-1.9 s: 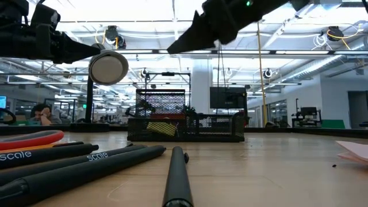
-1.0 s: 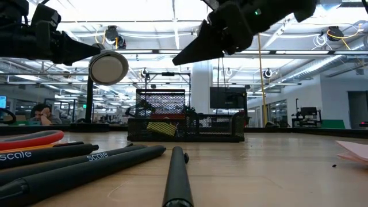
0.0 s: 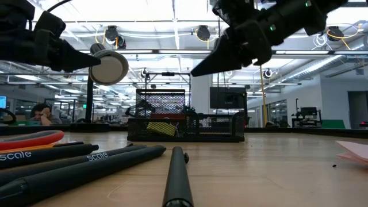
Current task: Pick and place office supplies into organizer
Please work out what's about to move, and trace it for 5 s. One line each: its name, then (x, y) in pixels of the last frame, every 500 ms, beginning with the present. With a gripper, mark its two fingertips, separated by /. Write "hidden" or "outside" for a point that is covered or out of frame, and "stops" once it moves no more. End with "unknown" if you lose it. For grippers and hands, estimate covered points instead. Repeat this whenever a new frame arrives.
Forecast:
red-handled scissors: (29, 140) (29, 140) (29, 140) (28, 140) (26, 141) (25, 142) (21, 141) (16, 139) stops
robot's left gripper: (101, 62)/(101, 61) (102, 75)/(101, 74) (84, 95)/(80, 91) (73, 105)/(53, 103) (70, 136)/(48, 138) (67, 149)/(44, 154) (47, 149)/(22, 155) (40, 134)/(6, 134) (40, 73)/(5, 55) (68, 63)/(69, 35) (85, 107)/(95, 100)
robot's right gripper: (193, 73)/(193, 73) (200, 73)/(200, 73) (198, 71)/(198, 71) (198, 71)/(198, 71) (198, 71)/(198, 71) (198, 71)/(198, 70) (198, 70)/(198, 70) (198, 70)/(198, 70) (196, 67)/(196, 67) (197, 70)/(197, 70) (208, 86)/(208, 86)

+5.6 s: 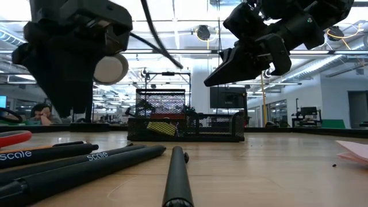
orange pencil: (32, 148) (32, 148) (32, 148) (33, 148) (36, 148) (36, 148) (42, 148) (58, 139) (88, 91) (118, 43) (140, 18)
black pen: (46, 154) (46, 154) (46, 154) (56, 157) stops
robot's left gripper: (69, 118)/(82, 115) (64, 134)/(76, 137) (66, 136)/(78, 139) (61, 144)/(71, 149) (40, 148)/(52, 152) (36, 167)/(47, 174) (49, 166)/(54, 169) (76, 162)/(78, 163) (142, 118)/(142, 118) (165, 19)/(165, 19) outside

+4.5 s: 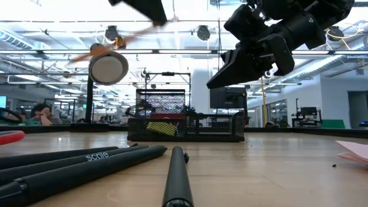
orange pencil: (118, 43) (140, 18) (159, 25) (164, 33) (173, 62) (172, 78) (173, 91) (171, 94) (170, 96) stops
robot's left gripper: (165, 19)/(165, 19) outside outside (171, 7)/(171, 7) (182, 42)/(181, 41) (185, 56)/(184, 55) (184, 75)/(184, 74) (181, 83)/(181, 82) (180, 88)/(180, 87) (180, 89)/(180, 89) (181, 87)/(182, 84)
robot's right gripper: (209, 85)/(209, 85) (208, 83)/(208, 83) (206, 79)/(206, 79) (205, 77)/(205, 77) stops

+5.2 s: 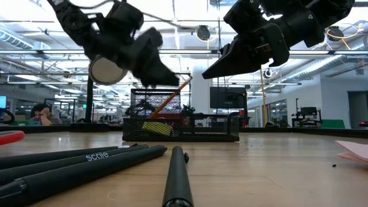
robot's left gripper: (180, 81)/(180, 76) (133, 34)/(133, 27) (117, 68)/(116, 60) (126, 117)/(126, 116) (135, 137)/(135, 137) (120, 157)/(120, 157) (122, 152)/(122, 152) (88, 110)/(89, 109) (68, 115)/(71, 113) (60, 120)/(73, 109) (59, 131)/(73, 122)

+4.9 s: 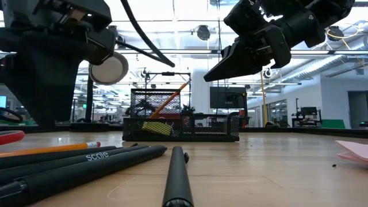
orange pencil: (49, 149) (49, 149) (49, 149) (47, 149) (49, 149) (50, 149) (50, 149) (51, 149) (50, 149) (50, 149) (60, 134)
robot's left gripper: (53, 131)/(67, 123) (52, 168)/(64, 166) (47, 183)/(54, 187) (51, 183)/(53, 186) (49, 183)/(47, 188) (74, 158)/(73, 160) (81, 153)/(81, 154) (37, 185)/(34, 191) outside (1, 186)/outside (52, 164)/(51, 165)

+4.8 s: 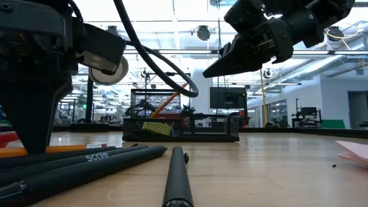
orange pencil: (51, 149) (74, 113) (138, 33) (167, 31) (174, 40) (168, 57) (161, 73) (161, 83) (166, 89) (170, 95) (171, 97)
robot's left gripper: (18, 184)/(17, 185) (118, 105)/(118, 105) (171, 9)/(172, 8) outside (185, 24)/(185, 24) (180, 39)/(180, 38) (172, 53)/(172, 52) (169, 77)/(169, 76) (173, 95)/(174, 94) (175, 91)/(176, 89) (175, 72)/(177, 68)

